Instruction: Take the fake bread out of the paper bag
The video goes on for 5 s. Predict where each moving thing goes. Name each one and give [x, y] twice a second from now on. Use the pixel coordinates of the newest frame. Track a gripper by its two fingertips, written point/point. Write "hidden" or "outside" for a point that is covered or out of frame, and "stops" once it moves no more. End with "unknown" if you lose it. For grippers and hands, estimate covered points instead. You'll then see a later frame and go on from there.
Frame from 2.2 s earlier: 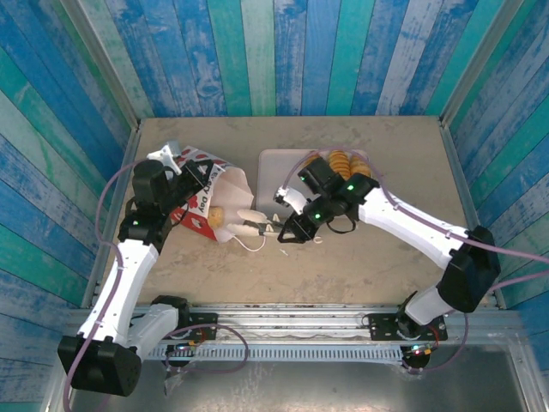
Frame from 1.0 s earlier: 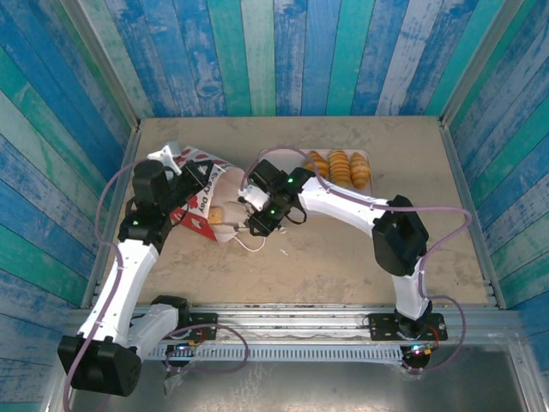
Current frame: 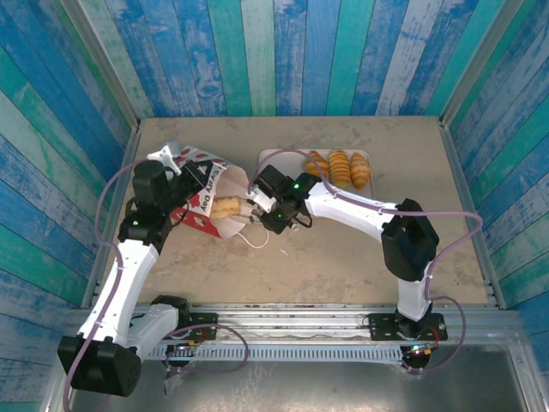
white-tipped tongs: [256, 215] [255, 219] [250, 212] [260, 211] [286, 209] [309, 205] [308, 210] [307, 215] [308, 215] [308, 212] [309, 209]
oblong golden bread roll: [224, 207] [220, 212] [219, 211] [225, 207] [252, 198] [279, 190] [281, 194] [283, 198] [286, 201] [290, 202] [293, 203]
robot's right gripper: [267, 227]/[275, 217] [265, 233]/[273, 220] [260, 224]/[267, 210] [264, 223]/[268, 213] [302, 223]/[307, 213] [326, 213]/[334, 205] [323, 217]/[331, 207] [318, 227]/[327, 214] [313, 226]/[323, 213] [292, 219]/[304, 208] [310, 219]/[318, 210]

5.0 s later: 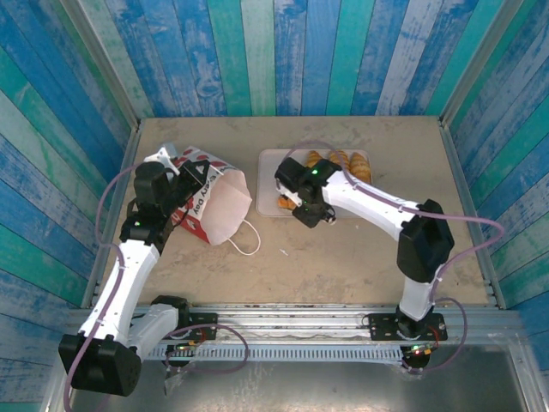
white-tipped tongs: [309, 209] [333, 204] [335, 202] [336, 203] [336, 202] [337, 202] [316, 195] [276, 217] [251, 230] [237, 224] [223, 220]
oblong golden bread roll: [293, 203] [318, 200] stops
robot's right gripper: [310, 220]/[317, 210] [335, 216]/[342, 206] [339, 213]/[346, 202] [340, 215]/[347, 204] [339, 216]/[347, 204] [336, 213]/[345, 200] [324, 205]/[333, 194] [282, 232]/[287, 221] [262, 248]/[266, 234] [248, 230]/[252, 215] [239, 228]/[241, 213]

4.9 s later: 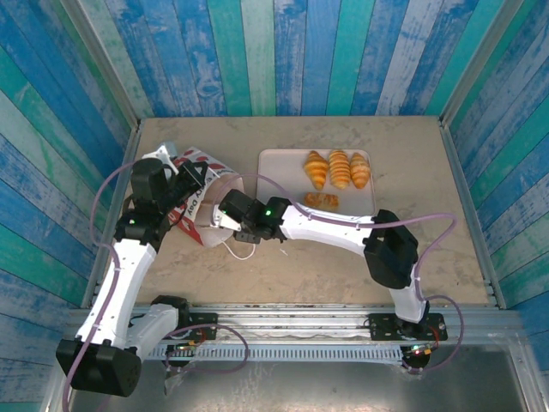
white-tipped tongs: [225, 220] [215, 220] [212, 220] [220, 216] [236, 217] [246, 221] [255, 217] [248, 218] stops
round brown bun: hidden hidden hidden hidden [202, 209] [210, 215] [217, 211] [220, 210] stops
robot's right gripper: [241, 229]/[243, 214] [235, 227]/[236, 211] [232, 221]/[233, 208] [232, 220]/[234, 210] [244, 223]/[249, 216] [248, 231]/[256, 228] [259, 228]/[270, 224] [252, 231]/[262, 217] [252, 229]/[262, 213] [250, 231]/[259, 216] [255, 229]/[263, 215]

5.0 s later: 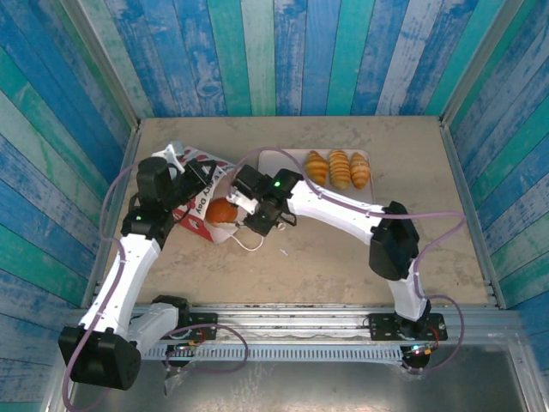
white-tipped tongs: [245, 216] [269, 212] [309, 202] [335, 203] [356, 209] [368, 212] [366, 213] [366, 214] [367, 213] [369, 207] [356, 194]
round brown bun: [221, 211] [242, 203] [282, 185] [313, 187] [340, 194] [355, 199] stops
robot's right gripper: [254, 229]/[263, 216] [276, 225]/[286, 212] [313, 215]/[326, 205] [359, 209]/[375, 206] [366, 220]/[382, 220] [365, 223]/[382, 222] [364, 224]/[382, 224] [365, 224]/[381, 223] [365, 223]/[382, 222] [367, 219]/[384, 218] [359, 203]/[374, 203]

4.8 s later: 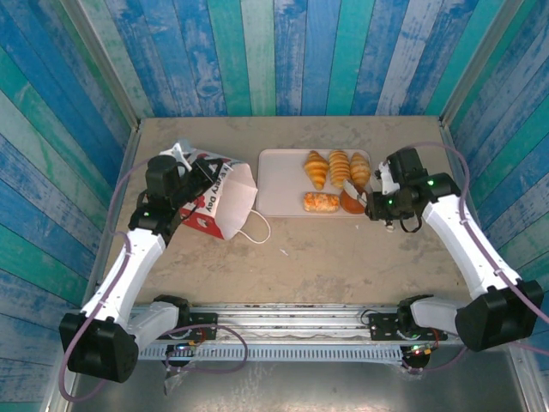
red and white paper bag: [213, 192] [203, 193] [200, 195] stops
white-tipped tongs: [370, 202] [336, 182] [286, 218] [258, 233] [238, 225] [225, 220] [214, 221] [208, 223] [209, 220] [212, 215] [238, 225]
orange triangular pastry: hidden [195, 198] [193, 199] [192, 198] [191, 199] [191, 200] [192, 202] [192, 203] hidden hidden [200, 211]
robot's left gripper: [222, 161]/[222, 161] [206, 163]/[206, 163] [200, 164]/[200, 164] stops
robot's right gripper: [367, 211]/[383, 211] [338, 195]/[349, 194] [291, 236]/[298, 226] [263, 247]/[269, 232] [246, 231]/[253, 217] [234, 234]/[241, 220] [239, 227]/[242, 212] [232, 222]/[234, 209] [229, 220]/[230, 209] [234, 225]/[237, 217] [245, 235]/[250, 230]

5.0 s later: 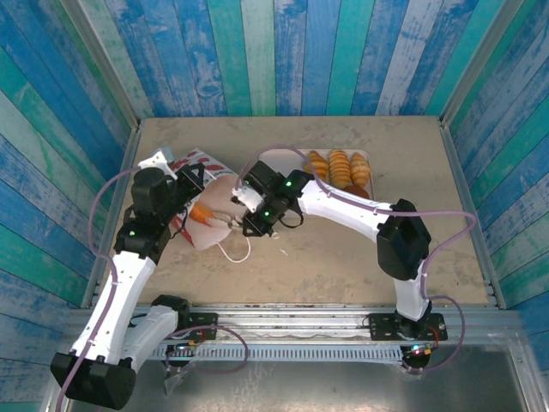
white-tipped tongs: [238, 225] [244, 228] [254, 226] [281, 226] [303, 221] [310, 214] [303, 210] [306, 208] [312, 203] [312, 197] [302, 194]
orange triangular pastry: [200, 211] [205, 215] [212, 212] [233, 208] [257, 199] [270, 192] [266, 192] [270, 192] stops
robot's right gripper: [245, 234]/[250, 229] [249, 236]/[255, 235] [260, 232]/[264, 232] [286, 238]/[289, 237] [313, 227]/[317, 226] [315, 221]/[319, 222] [308, 217]/[312, 218] [309, 215]/[315, 217] [313, 213]/[320, 215] [314, 202]/[323, 202] [300, 204]/[313, 200]

